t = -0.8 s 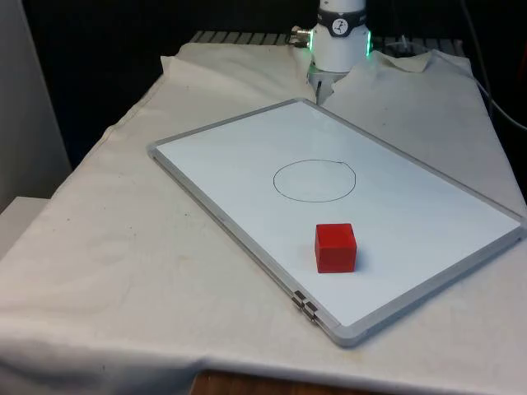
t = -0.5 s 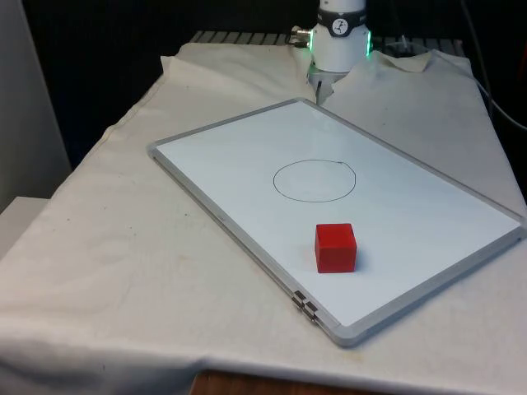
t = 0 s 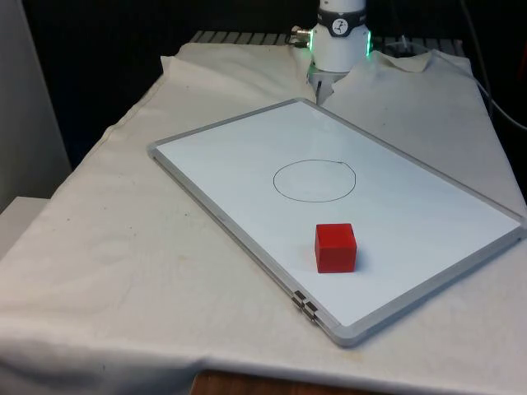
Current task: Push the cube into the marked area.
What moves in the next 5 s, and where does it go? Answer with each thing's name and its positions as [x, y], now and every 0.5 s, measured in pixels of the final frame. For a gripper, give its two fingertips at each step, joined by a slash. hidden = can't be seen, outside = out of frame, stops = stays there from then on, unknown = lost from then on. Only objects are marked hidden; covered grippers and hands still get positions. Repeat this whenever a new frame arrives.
red cube: [336, 248] [336, 248] [336, 248] [336, 248] [336, 248] [336, 248] [336, 248] [336, 248] [336, 248] [338, 239] [339, 231]
black robot gripper: outside outside [342, 64]/[347, 64] [338, 102]/[343, 102] [333, 140]/[339, 140] [334, 181]/[340, 181] [337, 225]/[343, 225] [343, 259]/[348, 259] [335, 268]/[341, 268] [338, 259]/[344, 259] [341, 250]/[347, 250]

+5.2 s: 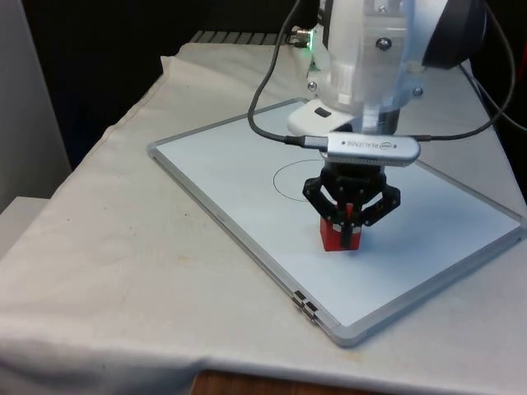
red cube: [340, 227] [336, 216] [331, 210] [330, 204] [334, 196] [338, 190] [338, 184] [336, 173] stops
black robot gripper: [343, 247]/[348, 247] [344, 233]/[349, 233] [332, 230]/[337, 230] [322, 223]/[328, 223] [323, 213]/[328, 213] [332, 209]/[337, 209] [336, 204]/[342, 205] [333, 192]/[338, 192] [329, 186]/[334, 187] [333, 184]/[338, 185] [344, 166]/[349, 167]

